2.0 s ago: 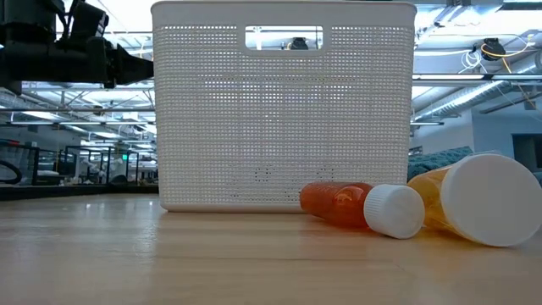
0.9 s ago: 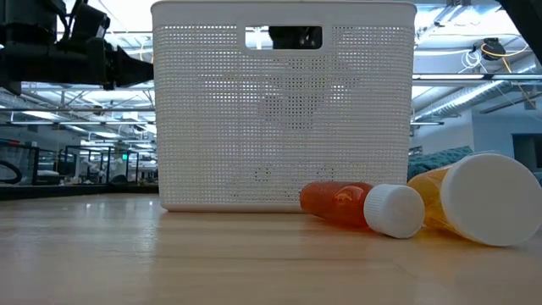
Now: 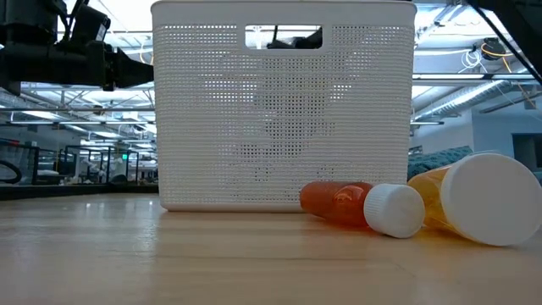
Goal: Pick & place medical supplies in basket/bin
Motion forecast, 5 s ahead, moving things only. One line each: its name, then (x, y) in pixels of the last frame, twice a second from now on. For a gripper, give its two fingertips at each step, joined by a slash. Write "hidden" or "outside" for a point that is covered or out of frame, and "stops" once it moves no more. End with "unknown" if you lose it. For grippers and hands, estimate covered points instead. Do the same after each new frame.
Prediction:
robot's left gripper: (169, 73)/(169, 73) (169, 73)/(169, 73) (169, 73)/(169, 73) (169, 74)/(169, 74) (169, 76)/(169, 76) (169, 76)/(169, 76) (169, 82)/(168, 82) (169, 81)/(169, 81) (177, 54)/(176, 54) outside outside
robot's right gripper: (270, 175)/(268, 175) (262, 185)/(260, 184) (265, 182)/(261, 180) (270, 83)/(267, 84) outside (396, 6)/(396, 6) (414, 35)/(414, 35) (412, 52)/(412, 52) (412, 47)/(412, 47) (413, 39)/(413, 39) (412, 45)/(412, 45)

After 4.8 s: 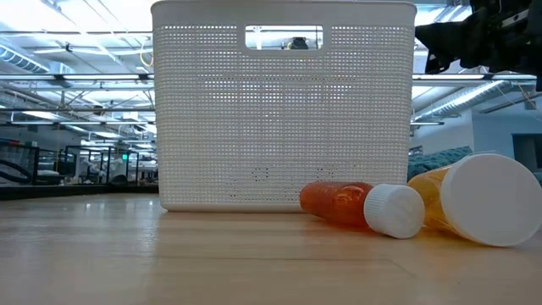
red-orange bottle with white cap: (362, 208) (362, 208) (362, 208) (362, 208) (362, 208) (360, 207) (357, 204) (314, 198) hidden hidden hidden
robot's left gripper: outside outside (390, 72)/(386, 77) (364, 112)/(315, 148) (370, 175)/(306, 219) (363, 202)/(294, 235) (340, 218)/(303, 234) (321, 166)/(290, 181) outside outside outside
robot's right gripper: (413, 42)/(413, 42) (412, 50)/(412, 50) (419, 45)/(419, 45) (419, 45)/(419, 45) (417, 52)/(417, 52) stops

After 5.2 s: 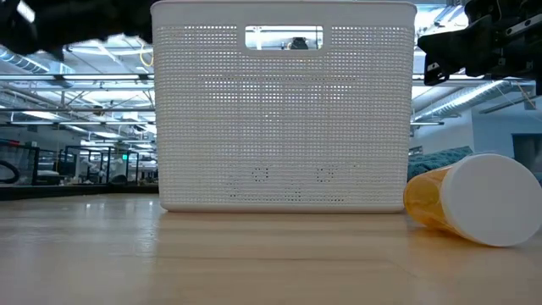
red-orange bottle with white cap: hidden (164, 51) hidden (285, 41) (297, 79) (282, 113) (259, 129) hidden hidden hidden hidden
robot's left gripper: (186, 2)/outside (175, 39)/(173, 33) (205, 21)/(205, 15) (286, 32)/(285, 28) (322, 86)/(321, 80) (298, 122)/(295, 118) (264, 153)/(260, 149) (254, 178)/(248, 177) (247, 192)/(240, 193) (263, 167)/(248, 170) (267, 73)/(259, 71)
robot's right gripper: (417, 54)/(417, 54) (417, 59)/(417, 59) (417, 59)/(417, 59) (417, 56)/(417, 56) (417, 58)/(417, 58) (417, 66)/(417, 66) stops

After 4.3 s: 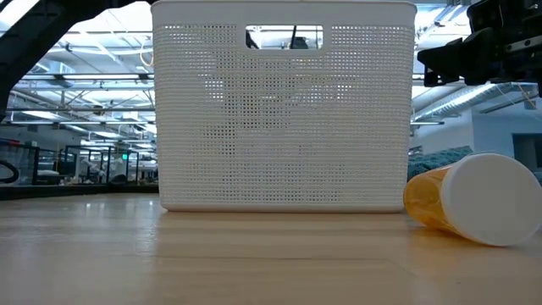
robot's left gripper: (253, 184)/(242, 186) (275, 116)/(261, 116) (249, 10)/(249, 9) outside (180, 27)/(180, 27) (167, 82)/(167, 82) stops
robot's right gripper: (417, 68)/(417, 68) (417, 68)/(417, 68) (417, 67)/(417, 67) (417, 67)/(417, 67) (417, 69)/(417, 69) (417, 62)/(417, 62) (420, 55)/(420, 55) outside outside (433, 21)/(393, 19) (476, 146)/(386, 116)

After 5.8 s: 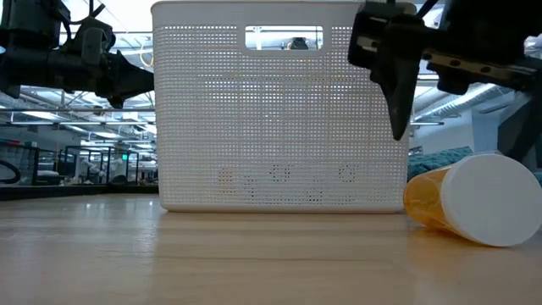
amber pill bottle with wide white lid: (474, 199) (468, 199) (462, 200) (453, 118) hidden hidden (401, 24) hidden hidden (288, 55) (300, 120)
robot's right gripper: (485, 194)/(389, 159) (466, 234)/(377, 198) (466, 269)/(388, 238) (462, 224)/(403, 205) outside outside (409, 20)/(400, 30) (402, 28)/(394, 38) (345, 8)/(342, 17) (297, 76)/(295, 79) (306, 153)/(299, 150)

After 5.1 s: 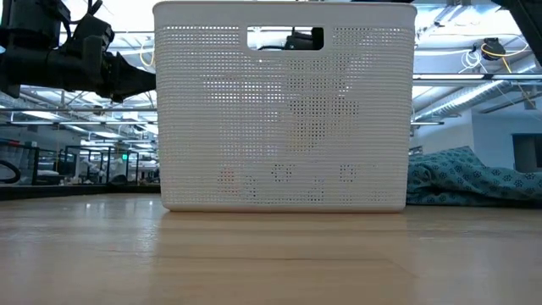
robot's left gripper: (167, 82)/(167, 82) (167, 86)/(166, 86) (167, 86)/(166, 86) (167, 86)/(166, 85) (167, 86)/(166, 86) (166, 90)/(166, 89) (159, 86)/(159, 86) (154, 78)/(154, 78) (143, 42)/(143, 42) (122, 41)/(122, 41) (126, 64)/(126, 64)
robot's right gripper: (306, 156)/(298, 154) (314, 181)/(304, 178) (314, 189)/(305, 188) (306, 174)/(295, 171) (309, 35)/(304, 38) outside (424, 14)/(424, 14) (426, 56)/(426, 56) (429, 63)/(429, 63) (433, 51)/(433, 51) (431, 57)/(431, 57)

